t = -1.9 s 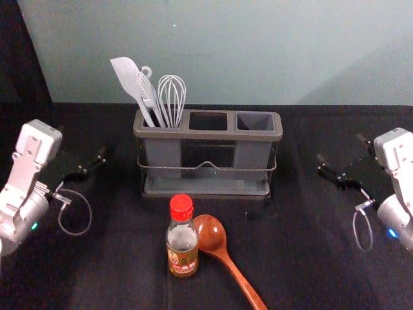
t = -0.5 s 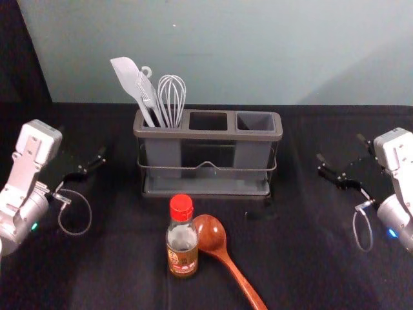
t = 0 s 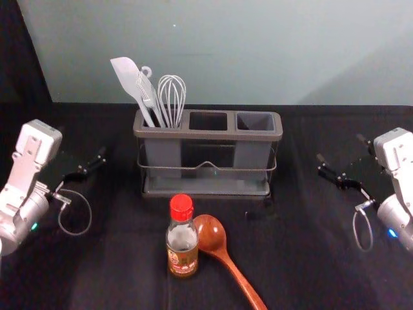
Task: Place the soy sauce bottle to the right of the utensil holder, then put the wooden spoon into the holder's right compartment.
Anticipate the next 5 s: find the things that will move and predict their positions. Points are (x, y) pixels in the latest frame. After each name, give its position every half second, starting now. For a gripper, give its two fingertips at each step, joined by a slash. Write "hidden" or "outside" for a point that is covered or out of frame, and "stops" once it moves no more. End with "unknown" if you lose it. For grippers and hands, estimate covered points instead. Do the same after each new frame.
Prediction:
robot's right gripper: (323, 158)/(360, 139) (323, 158)/(360, 139) (323, 158)/(360, 139) (323, 161)/(361, 141) (315, 188)/(354, 165) (279, 205)/(320, 180) (227, 229)/(266, 198) (199, 236)/(238, 203) (175, 219)/(211, 186) (157, 218)/(192, 184) (155, 217)/(182, 190)

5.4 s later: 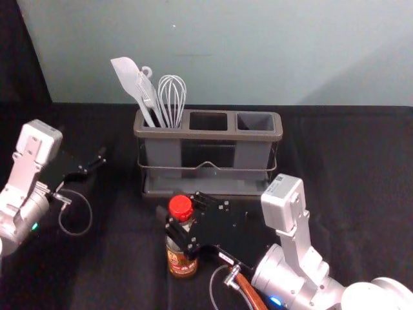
soy sauce bottle with red cap: (181, 238) (199, 226) (272, 214) (299, 192) (326, 170) (309, 158) (301, 153) (297, 153) (293, 151) stops
robot's right gripper: (162, 210)/(176, 195) (177, 197)/(192, 183) (261, 183)/(276, 173) (325, 162)/(341, 154) (320, 141)/(334, 132) (304, 125)/(317, 117) (302, 121)/(314, 114) (297, 119)/(309, 113) (296, 121)/(309, 115) (301, 106)/(332, 91) (281, 136)/(320, 117)

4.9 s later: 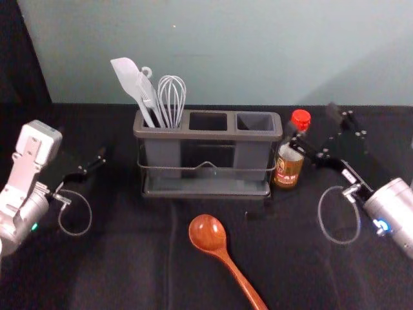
wooden spoon: (224, 256) (224, 256) (224, 256) (224, 256) (224, 256) (224, 256) (224, 256) (224, 256) (224, 256) (225, 255) (229, 248)
robot's right gripper: (292, 126)/(330, 108) (235, 174)/(272, 152) (199, 206)/(234, 183) (198, 207)/(233, 183) (196, 218)/(229, 192) (197, 226)/(228, 200) (187, 242)/(220, 216) (187, 243)/(221, 219) (187, 244)/(222, 221) (187, 244)/(222, 221) (192, 236)/(221, 217)

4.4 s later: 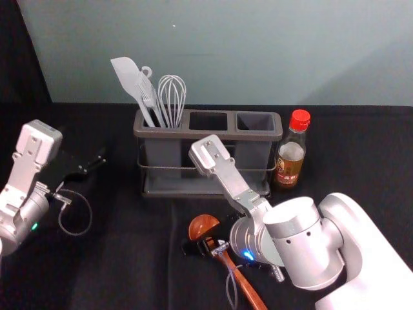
wooden spoon: (224, 256) (228, 249) (240, 235) (263, 212) (282, 194) (282, 191) (281, 173) (275, 126) (260, 60) (246, 44) (242, 58)
robot's right gripper: (188, 244)/(222, 221) (190, 241)/(219, 222) (199, 209)/(231, 187) (225, 185)/(261, 161) (249, 164)/(290, 141) (248, 165)/(288, 142) (247, 165)/(287, 142) (243, 83)/(285, 58) (229, 25)/(268, 0) (216, 14)/outside (217, 35)/(249, 12)

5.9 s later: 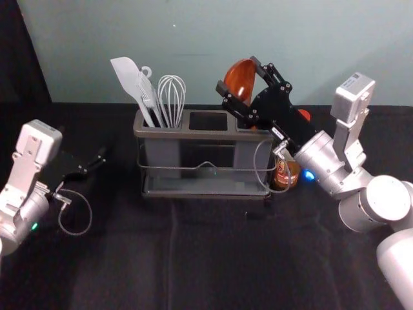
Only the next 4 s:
wooden spoon: (247, 110) (247, 117) (247, 124) stops
robot's right gripper: (222, 86)/(252, 63) (223, 87)/(259, 61) (242, 52)/(283, 23) (299, 24)/outside (342, 82)/(385, 61) (328, 134)/(365, 116) stops

